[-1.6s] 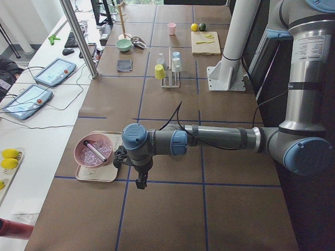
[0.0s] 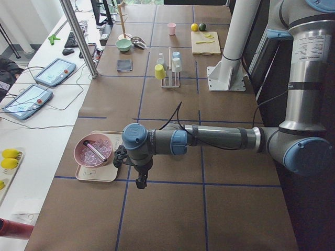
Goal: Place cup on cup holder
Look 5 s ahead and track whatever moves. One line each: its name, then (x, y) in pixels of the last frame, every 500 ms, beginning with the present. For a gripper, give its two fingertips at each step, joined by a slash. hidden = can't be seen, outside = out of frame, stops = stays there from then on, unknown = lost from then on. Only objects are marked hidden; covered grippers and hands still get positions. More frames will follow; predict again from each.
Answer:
robot's left gripper: (145, 186)/(150, 167) (138, 177)/(143, 158) (131, 159)/(137, 142) (128, 138)/(137, 125) (137, 134)/(146, 123) (147, 139)/(155, 128) (154, 142)/(161, 131) (157, 144)/(163, 132) (159, 146)/(165, 134) (160, 147)/(166, 136) (164, 148)/(170, 137)
robot's right gripper: outside outside outside outside outside outside outside (166, 11)/(163, 6) (166, 23)/(162, 17) (169, 30)/(163, 25) (170, 32)/(164, 28)

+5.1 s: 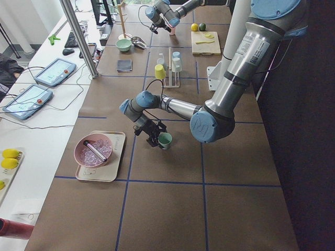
green cup: (165, 141) (167, 140) (168, 140) (161, 132) (154, 123) (146, 108) (140, 90) (141, 71) (148, 56) (161, 45) (173, 37)
pink cup: (172, 29) (172, 29) (172, 29) (172, 29) (172, 29) (172, 29) (170, 29) (164, 28) (158, 32) (152, 37) (148, 40)
robot's left gripper: (164, 149)/(170, 137) (167, 150)/(172, 139) (169, 150)/(173, 141) (166, 148)/(171, 139) (155, 136)/(160, 127) (140, 112)/(147, 106) (128, 90)/(136, 85) (129, 72)/(138, 68) (143, 53)/(152, 51) (158, 40)/(167, 38) (169, 37)/(178, 34)
robot's right gripper: (171, 32)/(164, 28) (173, 31)/(166, 27) (174, 30)/(166, 27) (175, 30)/(167, 27) (175, 30)/(168, 27) (175, 30)/(168, 27) (174, 29)/(169, 26) (169, 26)/(163, 23) (162, 35)/(156, 33) (157, 41)/(150, 39) (151, 42)/(144, 41)

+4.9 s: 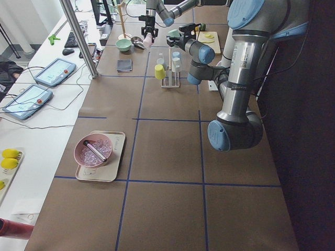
green cup: (173, 36) (174, 42) (174, 48) (174, 52) (174, 56) (175, 58) (176, 59) (176, 64) (176, 69) (176, 72) hidden
pink cup: (148, 40) (149, 39) (150, 38) (153, 41) (156, 44) (158, 45) (158, 46) (158, 48) (159, 49) (160, 51) (161, 54)
robot's left gripper: (168, 37)/(177, 34) (168, 43)/(177, 42) (168, 47)/(177, 46) (169, 53)/(178, 51) (169, 56)/(177, 55) (170, 58)/(178, 56) (171, 59)/(179, 58) (169, 60)/(179, 58) (167, 59)/(178, 57) (156, 51)/(167, 50) (144, 50)/(156, 50)
robot's right gripper: (151, 43)/(144, 42) (151, 40)/(144, 39) (155, 42)/(147, 41) (159, 46)/(152, 45) (162, 48)/(154, 48) (162, 49)/(155, 48) (163, 50)/(155, 50) (164, 51)/(156, 51) (164, 51)/(156, 51) (166, 50)/(156, 50) (165, 48)/(154, 47)

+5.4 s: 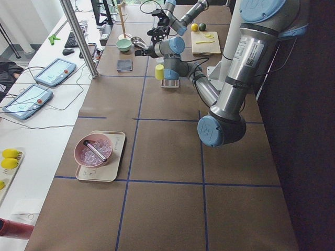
robot's left gripper: (135, 55)/(148, 54) (130, 77)/(143, 73) (126, 105)/(136, 94) (134, 145)/(139, 129) (150, 173)/(152, 155) (156, 184)/(158, 166) (156, 184)/(157, 165) (156, 184)/(157, 164) (156, 184)/(158, 165) stops
robot's right gripper: (161, 41)/(152, 41) (150, 15)/(145, 17) (154, 6)/(153, 6) (157, 6)/(158, 4) (163, 2)/outside outside outside outside outside stops

